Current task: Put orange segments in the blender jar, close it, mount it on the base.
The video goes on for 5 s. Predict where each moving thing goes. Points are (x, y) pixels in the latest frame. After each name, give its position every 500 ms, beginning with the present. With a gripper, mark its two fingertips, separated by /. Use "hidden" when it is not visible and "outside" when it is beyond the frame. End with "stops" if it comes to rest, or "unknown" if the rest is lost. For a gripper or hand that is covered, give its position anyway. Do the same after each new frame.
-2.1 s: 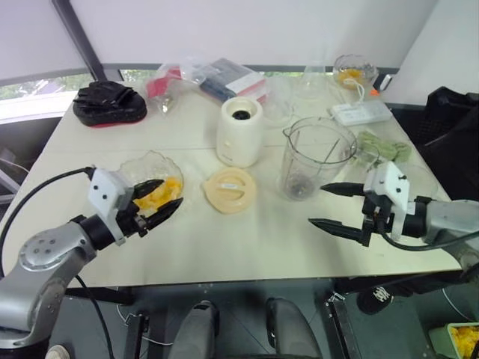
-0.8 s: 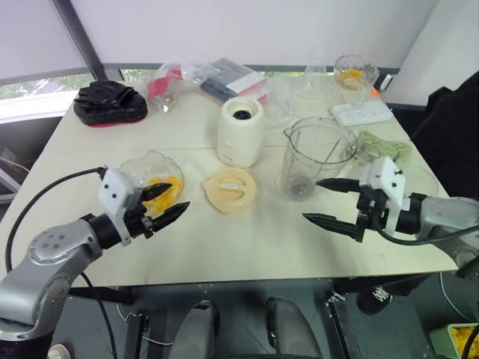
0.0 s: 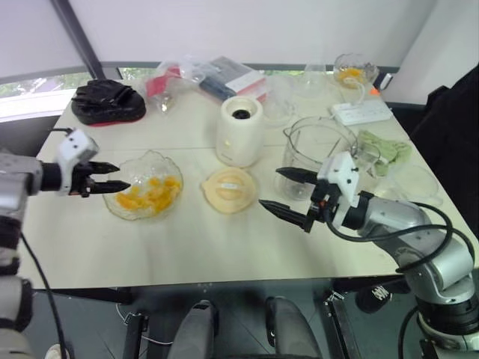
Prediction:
orange segment: (152, 197) (152, 197) (152, 197) (152, 196) (149, 184) (143, 147) (193, 77) (296, 82) (317, 127) (293, 182) (292, 183)
left gripper: (121, 169)/(131, 185) (145, 185)/(154, 200) (148, 190)/(155, 202) (149, 191)/(154, 197) (145, 180)/(147, 182) (144, 146)/(147, 148) (195, 73)/(198, 77) (296, 79)/(299, 83) (322, 111)/(327, 121) (310, 99)/(324, 132) (265, 119)/(278, 149)
right gripper: (258, 200)/(275, 171) (265, 203)/(288, 176) (269, 201)/(293, 175) (270, 200)/(295, 174) (269, 198)/(293, 171) (265, 199)/(285, 171) (264, 200)/(286, 174) (282, 208)/(313, 189) (304, 216)/(342, 202) (314, 217)/(354, 203) (364, 217)/(407, 210)

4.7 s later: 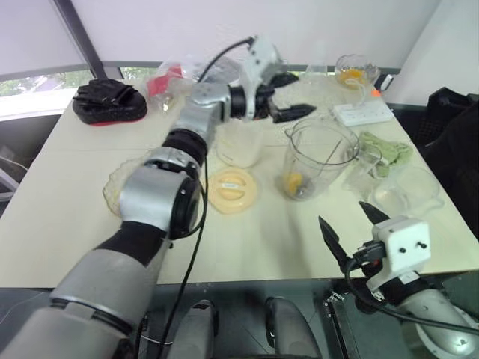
clear plastic measuring cup: (404, 191) (401, 192) (401, 192) (401, 192) (401, 192) (401, 192) (403, 188) (408, 188) (433, 153) (403, 105) (379, 88)
left gripper: (299, 78)/(317, 108) (242, 147)/(251, 176) (239, 161)/(249, 190) (235, 174)/(246, 205) (236, 178)/(246, 210) (235, 178)/(246, 211) (231, 180)/(242, 212) (229, 178)/(240, 210) (242, 176)/(253, 209) (243, 177)/(256, 210) (243, 180)/(256, 212)
right gripper: (319, 216)/(358, 201) (394, 218)/(439, 216) (406, 212)/(443, 212) (417, 206)/(447, 208) (426, 201)/(443, 204) (429, 199)/(437, 200) (432, 194)/(438, 195) (433, 190)/(439, 191) (460, 159)/(466, 159) (447, 85)/(455, 84) (425, 54)/(433, 51)

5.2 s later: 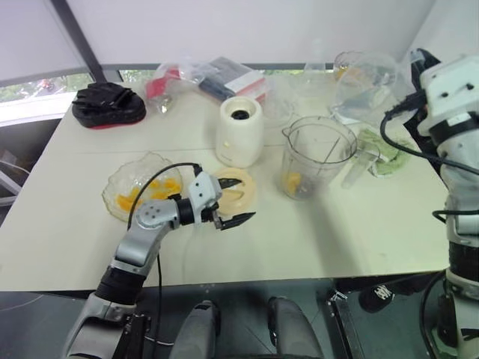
clear plastic measuring cup: (370, 91) (370, 93) (427, 98) (419, 173) (404, 182) (392, 188) (391, 196) (395, 198) (400, 200) (402, 202) (406, 204)
pale yellow blender lid: (230, 190) (230, 190) (230, 190) (227, 191) (227, 191) (227, 191) (227, 191) (229, 190) (232, 190) (236, 188) (240, 185)
clear blender jar: (319, 158) (319, 158) (319, 158) (312, 156) (312, 156) (312, 156) (312, 156) (316, 157) (323, 158) (326, 158) (329, 159)
left gripper: (242, 181)/(256, 212) (247, 179)/(261, 211) (247, 179)/(260, 211) (246, 181)/(259, 213) (246, 182)/(258, 215) (246, 183)/(257, 217) (243, 185)/(253, 218) (237, 183)/(242, 213) (228, 178)/(229, 204) (227, 177)/(228, 202) (232, 173)/(234, 200)
right gripper: (414, 52)/(421, 49) (409, 58)/(415, 53) (465, 95)/(472, 93) (448, 179)/(454, 179) (427, 193)/(441, 197) (408, 202)/(430, 212) (413, 205)/(444, 220) (386, 198)/(418, 203) (348, 184)/(379, 176) (334, 185)/(364, 174) (330, 185)/(360, 174)

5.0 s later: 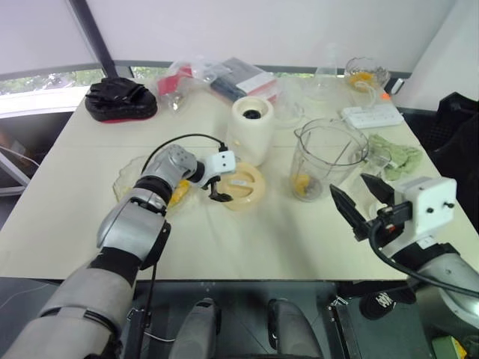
orange segment: (299, 183) (299, 183) (299, 183) (299, 183) (299, 183) (299, 183) (299, 183) (293, 182) (293, 182) (292, 181) (285, 182)
clear plastic measuring cup: (406, 204) (406, 204) (406, 204) (406, 204) (406, 204) (406, 204) (406, 204) (399, 200) (399, 200) (398, 199) (393, 197)
pale yellow blender lid: (240, 185) (237, 189) (235, 189) (235, 189) (235, 189) (235, 191) (242, 184) (244, 162) (241, 159) (233, 153) (222, 123)
clear blender jar: (329, 159) (329, 159) (329, 159) (329, 159) (329, 159) (329, 159) (329, 159) (320, 158) (320, 158) (319, 158) (311, 157)
left gripper: (232, 173)/(234, 200) (234, 180)/(234, 193) (233, 175)/(233, 187) (237, 173)/(238, 185) (235, 181)/(235, 193) (235, 183)/(236, 191) (241, 177)/(243, 186) (240, 156)/(243, 166) (237, 152)/(240, 163) (230, 146)/(233, 157) (219, 115)/(224, 127)
right gripper: (330, 185)/(360, 174) (330, 185)/(362, 175) (330, 185)/(362, 175) (326, 185)/(356, 174) (326, 188)/(356, 178) (326, 189)/(356, 179) (360, 188)/(391, 190) (357, 178)/(388, 182) (350, 168)/(379, 171) (347, 165)/(370, 165) (341, 162)/(357, 163)

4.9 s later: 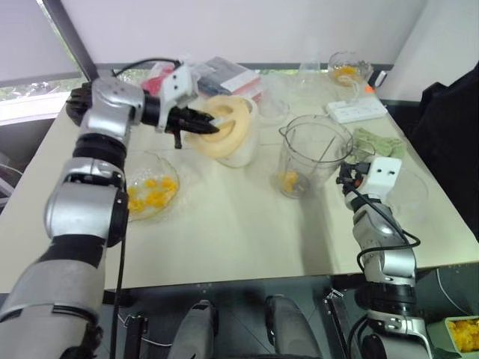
orange segment: (289, 180) (270, 189) (256, 198) (255, 204) (254, 211) (255, 213) (257, 213) (259, 213) (259, 213) (255, 212) (249, 211)
clear plastic measuring cup: (394, 197) (393, 196) (392, 195) (393, 196) (393, 196) (394, 197) (396, 199) (398, 200) (396, 200) (390, 197) (384, 194)
pale yellow blender lid: (218, 126) (238, 109) (253, 106) (257, 129) (260, 152) (267, 167) (273, 170) (275, 170) (275, 169) (268, 168) (259, 168)
clear blender jar: (316, 156) (292, 162) (275, 169) (274, 177) (273, 184) (274, 187) (277, 187) (278, 187) (278, 186) (272, 185) (264, 184)
left gripper: (216, 119)/(220, 131) (235, 100)/(238, 114) (249, 96)/(252, 111) (254, 118)/(255, 132) (259, 139)/(257, 154) (268, 154)/(264, 168) (276, 159)/(272, 171) (277, 158)/(275, 170) (274, 158)/(276, 168) (262, 149)/(269, 160) (235, 111)/(255, 127)
right gripper: (346, 162)/(362, 163) (323, 163)/(338, 163) (307, 167)/(322, 166) (307, 175)/(321, 175) (306, 182)/(320, 183) (307, 185)/(320, 187) (309, 185)/(323, 187) (310, 186)/(324, 188) (309, 184)/(323, 186) (303, 179)/(317, 180) (296, 177)/(310, 177)

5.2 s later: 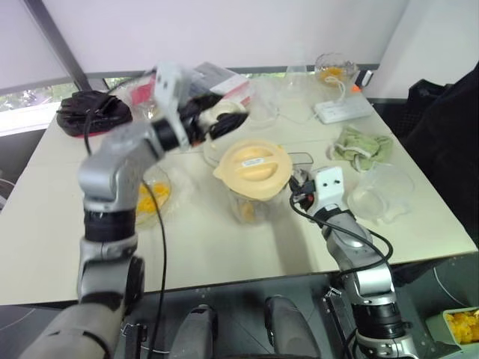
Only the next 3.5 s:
orange segment: (247, 211) (259, 183) (275, 110) (242, 78) (225, 89) (223, 94) (224, 99) (226, 104)
clear plastic measuring cup: (382, 193) (397, 199) (394, 197) hidden (393, 195) stops
pale yellow blender lid: (255, 168) (275, 133) (289, 28) (250, 1) (231, 5) (231, 13) (232, 21) (233, 28)
clear blender jar: (260, 183) (278, 155) (292, 69) (254, 41) (236, 52) (235, 59) (237, 65) (239, 71)
left gripper: (224, 96)/(249, 114) (184, 159)/(212, 173) (186, 165)/(215, 177) (182, 171)/(211, 182) (177, 174)/(207, 184) (175, 173)/(206, 184) (177, 172)/(208, 183) (179, 170)/(209, 181)
right gripper: (293, 177)/(307, 175) (309, 149)/(323, 147) (335, 52)/(349, 46) (298, 21)/(311, 18) (276, 39)/(289, 36) (271, 51)/(286, 48) (269, 72)/(292, 67) (267, 93)/(297, 86)

